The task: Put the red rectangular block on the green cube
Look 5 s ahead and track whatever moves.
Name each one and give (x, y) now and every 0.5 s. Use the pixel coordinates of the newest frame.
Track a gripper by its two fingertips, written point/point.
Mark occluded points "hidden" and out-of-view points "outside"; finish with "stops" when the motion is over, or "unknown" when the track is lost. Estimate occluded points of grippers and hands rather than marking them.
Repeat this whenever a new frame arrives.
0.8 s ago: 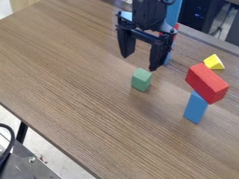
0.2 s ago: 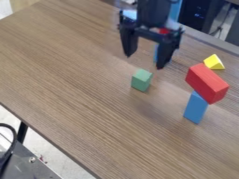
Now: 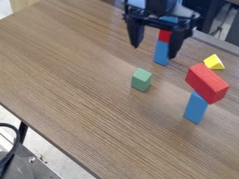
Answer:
red rectangular block: (207, 83) (207, 83) (209, 83) (212, 83) (214, 80) (201, 61) (173, 60) (164, 56) (152, 57) (142, 59) (142, 64)
black robot gripper: (136, 47)/(171, 58) (171, 57)/(208, 61) (195, 70)/(232, 70) (198, 82)/(230, 81) (199, 83)/(227, 81) (186, 64)/(215, 59) (160, 65)/(184, 55) (154, 65)/(172, 51) (144, 67)/(159, 51) (135, 69)/(148, 53) (136, 74)/(148, 58)

